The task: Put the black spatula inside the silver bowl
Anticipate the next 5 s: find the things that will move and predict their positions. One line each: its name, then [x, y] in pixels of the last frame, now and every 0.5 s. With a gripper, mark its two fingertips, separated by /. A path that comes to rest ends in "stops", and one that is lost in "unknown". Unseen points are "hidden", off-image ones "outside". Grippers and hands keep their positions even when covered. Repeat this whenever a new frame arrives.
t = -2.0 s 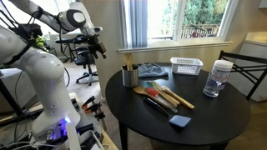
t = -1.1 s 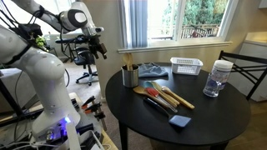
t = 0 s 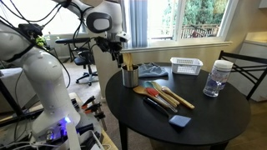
gripper: [119, 68]/[114, 61] [124, 77]/[121, 68] [126, 83]/[124, 73] [131, 87]/[130, 77] [131, 87]/[130, 77] [131, 87]/[130, 77] [138, 90]/[138, 79] [149, 98]/[151, 86] [155, 105]/[160, 92] [158, 113]/[165, 102] [161, 117]/[169, 108]

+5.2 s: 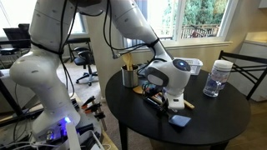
black spatula: [168, 113] [168, 113] [168, 113] [168, 112] [167, 98] [166, 84] [165, 72] [164, 63] [158, 48] [147, 43] [141, 51]
gripper: [160, 118]/[169, 109] [161, 117]/[169, 109] [164, 115]/[167, 112] [165, 114]/[167, 112] [173, 101]/[174, 99] [169, 85]/[169, 83] [167, 74]/[167, 72] [165, 65]/[165, 63] [160, 50]/[159, 48] [149, 44]/[148, 42] [144, 51]/[143, 50]

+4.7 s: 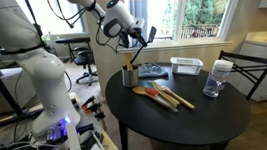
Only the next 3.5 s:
black spatula: [144, 45] [139, 55] [136, 59] [135, 62] [134, 65] stops
gripper: [146, 46]/[145, 45] [143, 55]/[142, 54] [140, 57]/[139, 56] [139, 60]/[138, 59] [144, 58]/[141, 56] [146, 59]/[140, 55] stops

